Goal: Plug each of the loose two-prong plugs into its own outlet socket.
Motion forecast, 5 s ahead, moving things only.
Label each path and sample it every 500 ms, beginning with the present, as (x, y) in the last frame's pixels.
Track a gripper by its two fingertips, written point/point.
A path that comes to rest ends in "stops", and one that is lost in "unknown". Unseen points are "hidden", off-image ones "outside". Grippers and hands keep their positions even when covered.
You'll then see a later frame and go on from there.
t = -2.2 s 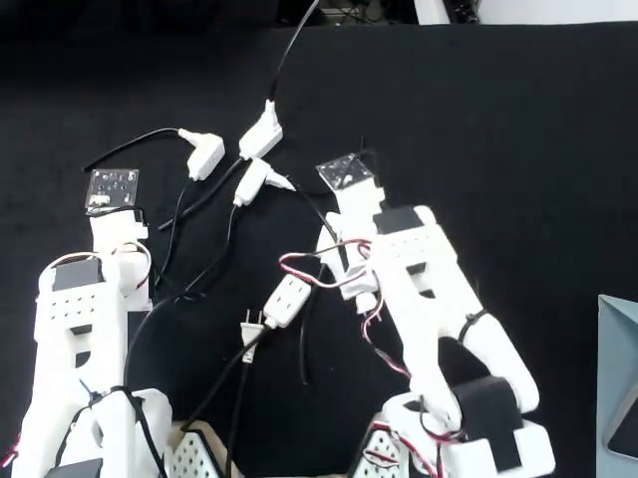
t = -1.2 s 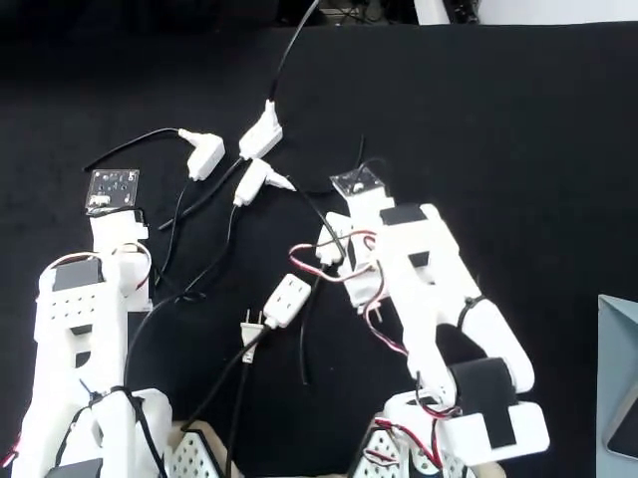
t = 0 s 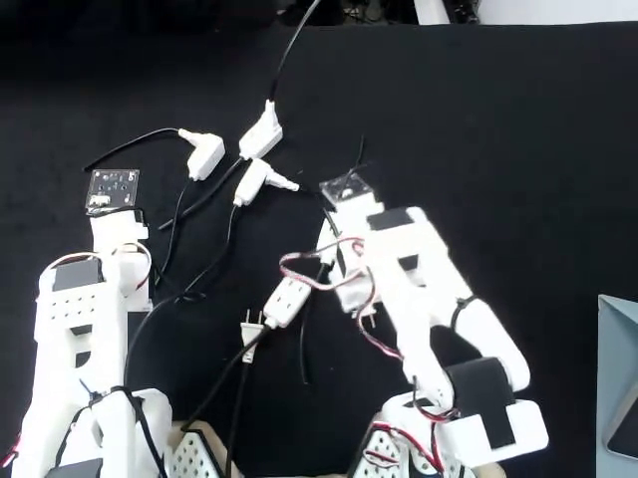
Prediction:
white two-prong plug with black cord: (363, 305) (356, 303) (349, 301) (346, 303) (339, 290) (313, 279) (291, 302) hidden hidden (293, 274) (294, 269)
left gripper: (147, 292)/(139, 294) (147, 292)/(139, 294) (147, 292)/(139, 294) (146, 291)/(138, 293) (155, 268)/(147, 269) (186, 231)/(177, 231) (229, 230)/(221, 230) (263, 247)/(255, 244) (242, 248)/(234, 246) (187, 245)/(179, 246) (179, 248)/(171, 249)
right gripper: (353, 306)/(371, 298) (346, 307)/(364, 298) (340, 307)/(357, 298) (337, 307)/(354, 298) (331, 291)/(347, 282) (305, 284)/(321, 273) (280, 313)/(294, 300) (273, 320)/(286, 306) (273, 306)/(287, 293) (286, 283)/(301, 271) (289, 280)/(304, 268)

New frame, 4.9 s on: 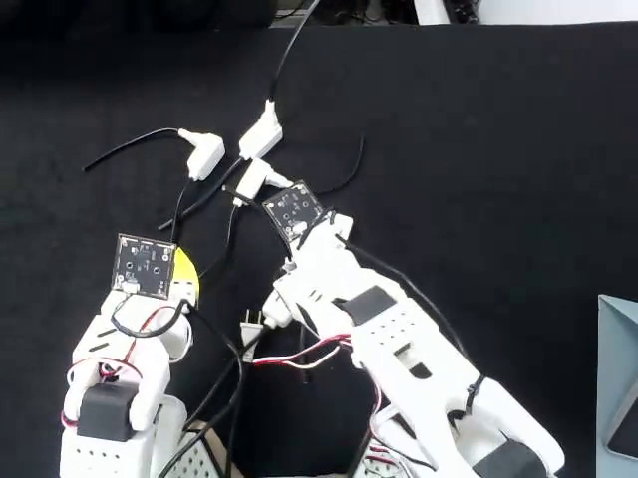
right gripper: (288, 279)/(303, 267) (292, 283)/(307, 271) (293, 290)/(308, 278) (294, 297)/(309, 285) (290, 304)/(305, 291) (293, 304)/(307, 291) (288, 299)/(303, 287) (292, 300)/(307, 288) stops

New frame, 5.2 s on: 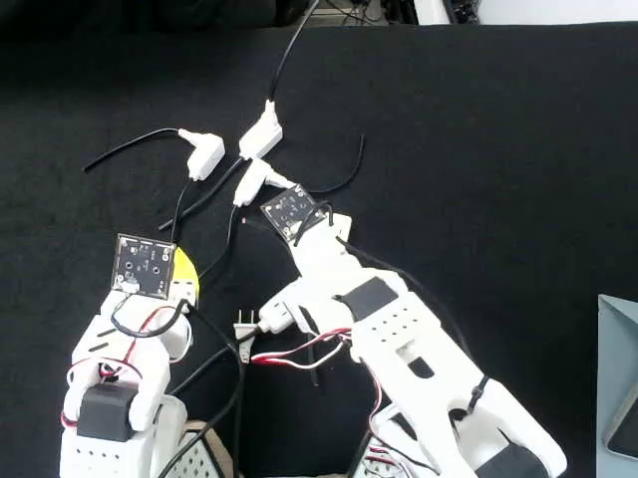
white outlet socket with black cord: (284, 309) (285, 310) (285, 312) (286, 312) (285, 313) (286, 313) (288, 312) (287, 312) (289, 311) (288, 306) (273, 276)
left gripper: (179, 248)/(171, 249) (179, 248)/(171, 249) (179, 248)/(171, 249) (179, 248)/(171, 249) (174, 247)/(166, 248) (175, 246)/(152, 248) (204, 263)/(160, 259) (243, 304)/(202, 284) (278, 327)/(246, 297) (295, 325)/(270, 297) (285, 285)/(262, 265)
right gripper: (295, 300)/(310, 288) (295, 300)/(310, 288) (294, 301)/(309, 289) (293, 301)/(308, 289) (291, 303)/(307, 290) (289, 300)/(314, 285) (302, 292)/(339, 277) (340, 286)/(377, 273) (363, 277)/(401, 265) (368, 272)/(406, 261) (367, 272)/(405, 262)

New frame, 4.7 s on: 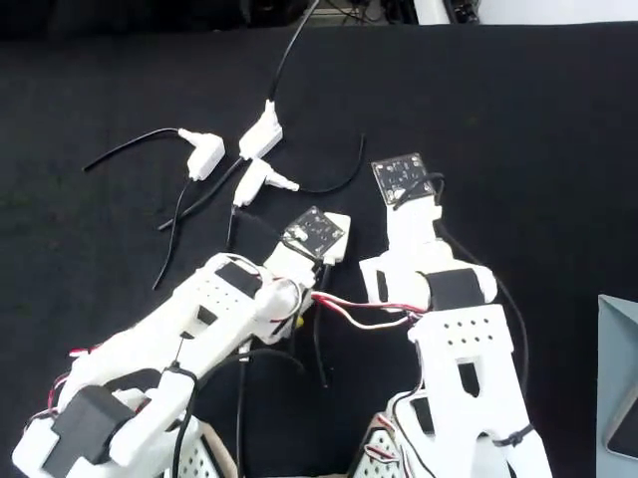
white outlet socket with black cord: (286, 303) (264, 258) (242, 213) (228, 186) hidden (227, 184) (227, 184) (227, 184) (227, 184) hidden (227, 184)
white outlet socket with black cord: (334, 238) (334, 238) (334, 238) (334, 238) (334, 238) (334, 238) hidden (329, 238) (316, 239) (274, 238) (229, 292)
left gripper: (298, 321)/(275, 296) (276, 261)/(253, 244) (254, 200)/(231, 192) (270, 179)/(245, 177) (333, 215)/(303, 211) (358, 242)/(319, 229) (367, 256)/(324, 242) (348, 242)/(318, 233) (335, 242)/(306, 231) (291, 240)/(264, 230) (244, 296)/(217, 286)
right gripper: (368, 272)/(406, 261) (367, 273)/(405, 262) (366, 273)/(404, 263) (380, 268)/(420, 260) (411, 254)/(455, 252) (428, 247)/(473, 249) (428, 247)/(473, 249) (428, 247)/(473, 249) (428, 247)/(473, 249) (425, 247)/(470, 248) (417, 246)/(462, 246)

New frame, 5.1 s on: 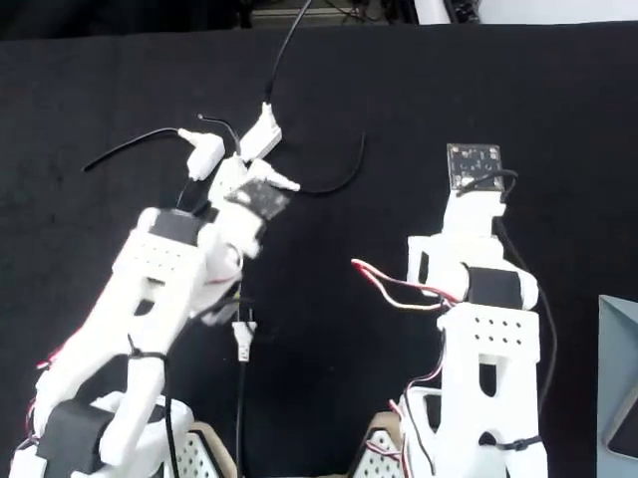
white outlet socket with black cord: (220, 303) (213, 322) (202, 306) hidden hidden hidden (202, 306) stops
white two-prong plug with black cord: (244, 337) (244, 337) (244, 337) (244, 338) (243, 339) (281, 301) (321, 281) (332, 282) (332, 280) (332, 280) (348, 307)
left gripper: (234, 307)/(207, 297) (233, 333)/(204, 316) (213, 313)/(188, 299) (234, 325)/(210, 315) (255, 338)/(231, 330) (293, 301)/(276, 294) (331, 277)/(310, 269) (284, 274)/(260, 269) (201, 278)/(182, 277) (142, 295)/(131, 298) (145, 297)/(134, 301)
right gripper: (416, 246)/(461, 246) (416, 246)/(461, 246) (416, 246)/(461, 246) (416, 246)/(461, 246) (416, 246)/(461, 246) (416, 246)/(461, 246) (416, 246)/(461, 246) (392, 270)/(431, 260) (356, 318)/(381, 292) (325, 374)/(330, 334) (336, 361)/(340, 331)

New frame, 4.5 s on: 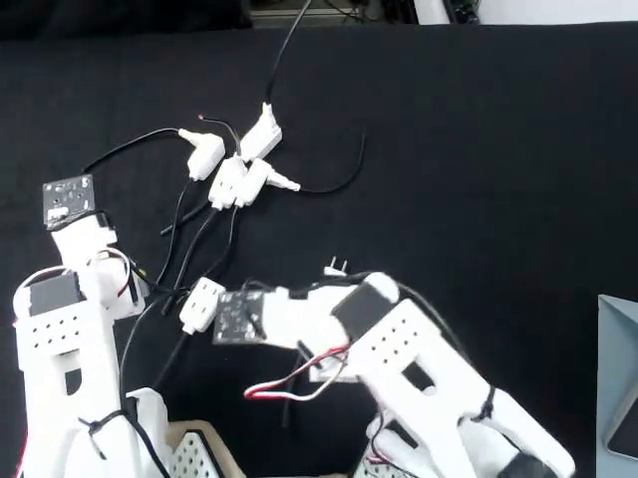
white two-prong plug with black cord: (332, 280) (348, 307) (365, 333) (364, 311) (378, 292) (380, 294) (376, 294) (372, 294) (371, 295) (371, 295) (372, 288)
right gripper: (325, 374)/(330, 334) (336, 361)/(340, 331) (347, 347)/(350, 329) (350, 311)/(361, 298) (366, 292)/(380, 280) (369, 292)/(383, 281) (367, 294)/(381, 283) (364, 296)/(379, 285) (364, 298)/(379, 287) (364, 298)/(379, 287) (363, 290)/(379, 280)

